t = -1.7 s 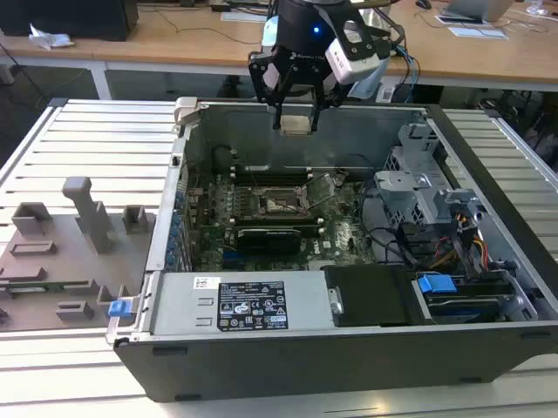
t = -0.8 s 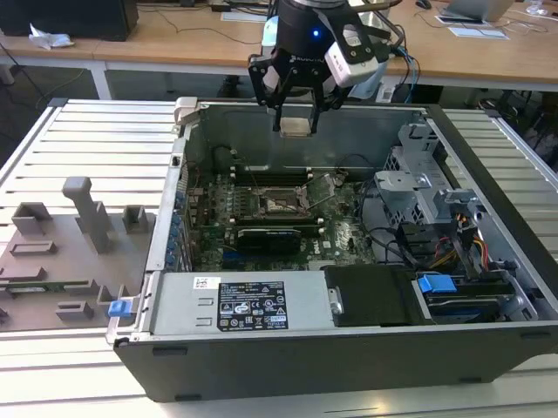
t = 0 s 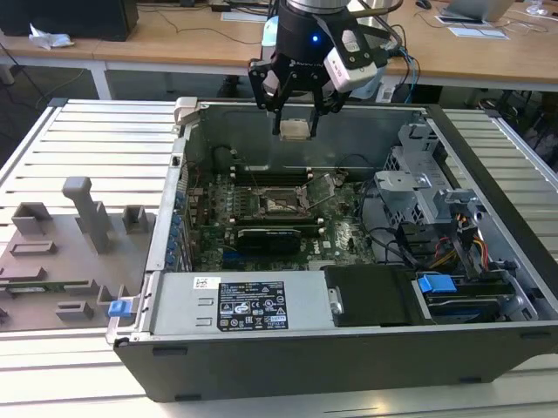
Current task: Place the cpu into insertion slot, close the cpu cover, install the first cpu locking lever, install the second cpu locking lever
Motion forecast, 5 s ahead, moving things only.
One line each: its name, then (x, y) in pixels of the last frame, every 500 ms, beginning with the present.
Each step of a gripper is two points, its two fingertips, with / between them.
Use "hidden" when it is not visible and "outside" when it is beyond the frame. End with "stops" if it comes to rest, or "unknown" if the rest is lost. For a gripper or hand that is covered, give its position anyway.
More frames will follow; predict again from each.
square silver cpu: (295, 131) (294, 133) (294, 136) (294, 138) (294, 141) (293, 143) (293, 145) (292, 147) (292, 150) (292, 153) (291, 155)
gripper: (309, 134)/(279, 133) (308, 136)/(279, 135) (308, 140)/(278, 139) (307, 142)/(278, 141) (307, 144)/(278, 143) (307, 146)/(278, 145) (307, 147)/(278, 146) (306, 149)/(278, 148) (306, 153)/(277, 152) (306, 156)/(277, 155) (305, 158)/(277, 157)

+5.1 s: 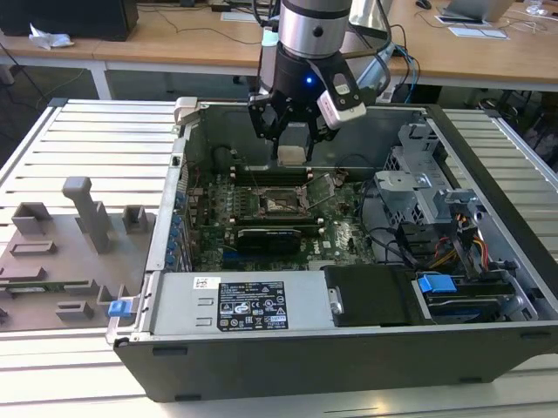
square silver cpu: (291, 156) (291, 158) (291, 160) (291, 162) (290, 164) (290, 167) (290, 170) stops
gripper: (305, 158)/(277, 157) (305, 160)/(277, 159) (304, 162)/(277, 161) (304, 164)/(276, 163) (304, 166)/(276, 165) (303, 172)/(276, 171) stops

